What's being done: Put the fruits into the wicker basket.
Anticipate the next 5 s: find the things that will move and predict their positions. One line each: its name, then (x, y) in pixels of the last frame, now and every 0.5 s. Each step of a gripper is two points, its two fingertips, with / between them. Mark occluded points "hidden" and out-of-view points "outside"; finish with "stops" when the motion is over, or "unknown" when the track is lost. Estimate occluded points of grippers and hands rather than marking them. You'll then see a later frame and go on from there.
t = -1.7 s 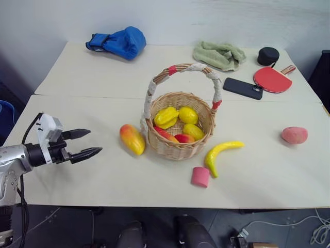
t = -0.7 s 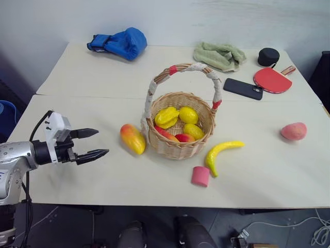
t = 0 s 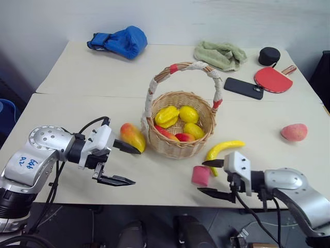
pink foam block: (201, 176) (249, 164) (296, 152) (317, 174) (316, 179) (321, 184) (321, 183) (322, 185) (322, 184) (321, 184) (319, 181)
red-yellow mango: (133, 138) (134, 138) (135, 138) (129, 139) (130, 139) (137, 139) (142, 136) (170, 118) (177, 116) (177, 119) (175, 120)
yellow banana: (219, 151) (219, 151) (220, 151) (214, 149) (216, 150) (222, 151) (222, 150) (223, 150) (222, 150) (222, 150) (221, 144)
pink peach: (294, 132) (294, 133) (295, 133) (288, 128) (285, 126) hidden hidden hidden hidden hidden hidden
wicker basket: (180, 118) (181, 118) (181, 118) (174, 117) (176, 117) (185, 116) (186, 114) (186, 115) (185, 115) (184, 115) (181, 115)
left gripper: (141, 153)/(136, 183) (147, 144)/(143, 173) (153, 135)/(150, 164) (144, 124)/(147, 150) (130, 125)/(132, 148) (138, 126)/(132, 147) (141, 127)/(137, 147) (163, 111)/(168, 134) (165, 116)/(166, 142) (162, 125)/(155, 154) (162, 125)/(151, 155)
right gripper: (202, 163)/(197, 189) (243, 156)/(238, 171) (285, 149)/(279, 152) (319, 158)/(307, 165) (290, 135)/(274, 156) (234, 126)/(228, 157) (232, 122)/(224, 152) (231, 125)/(222, 153) (232, 126)/(224, 152) (234, 127)/(226, 150) (230, 131)/(226, 148)

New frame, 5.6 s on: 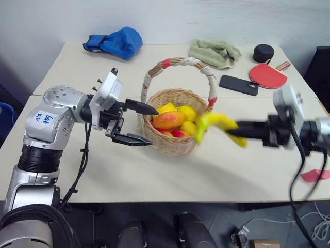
yellow banana: (220, 125) (201, 107) (187, 113) (179, 116) (178, 115) (176, 115) (178, 113) (181, 111) (181, 110) (182, 109) (180, 108)
pink peach: hidden (291, 128) (295, 129) (293, 127) (292, 127) (282, 118) (204, 114) (183, 127) (180, 130) (184, 127) (183, 126)
left gripper: (159, 114)/(154, 143) (161, 108)/(158, 137) (164, 103)/(162, 131) (178, 103)/(176, 134) (183, 102)/(183, 134) (173, 98)/(177, 128) (160, 96)/(164, 124) (157, 94)/(161, 123) (161, 89)/(164, 118) (161, 86)/(165, 115) (162, 84)/(166, 114)
right gripper: (230, 123)/(225, 131) (244, 107)/(234, 116) (270, 114)/(256, 124) (298, 123)/(288, 126) (297, 120)/(283, 123) (284, 113)/(268, 117) (207, 108)/(190, 122) (184, 109)/(170, 128) (208, 101)/(191, 112) (216, 95)/(205, 99) (213, 93)/(203, 97)

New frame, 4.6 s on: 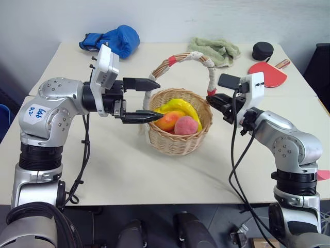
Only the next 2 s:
red-yellow mango: (169, 120) (167, 119) (173, 114) (210, 98) (264, 109)
yellow banana: (182, 109) (179, 107) (186, 105) (222, 96) (276, 107)
pink peach: (186, 127) (182, 126) (187, 124) (214, 110) (262, 119)
wicker basket: (178, 112) (176, 111) (183, 108) (221, 95) (273, 107)
left gripper: (161, 86)/(164, 115) (162, 83)/(166, 113) (165, 83)/(168, 113) (170, 83)/(173, 112) (175, 84)/(177, 114)
right gripper: (214, 94)/(206, 97) (212, 93)/(203, 97) (219, 86)/(207, 91) (264, 85)/(253, 90) (320, 110)/(310, 113)

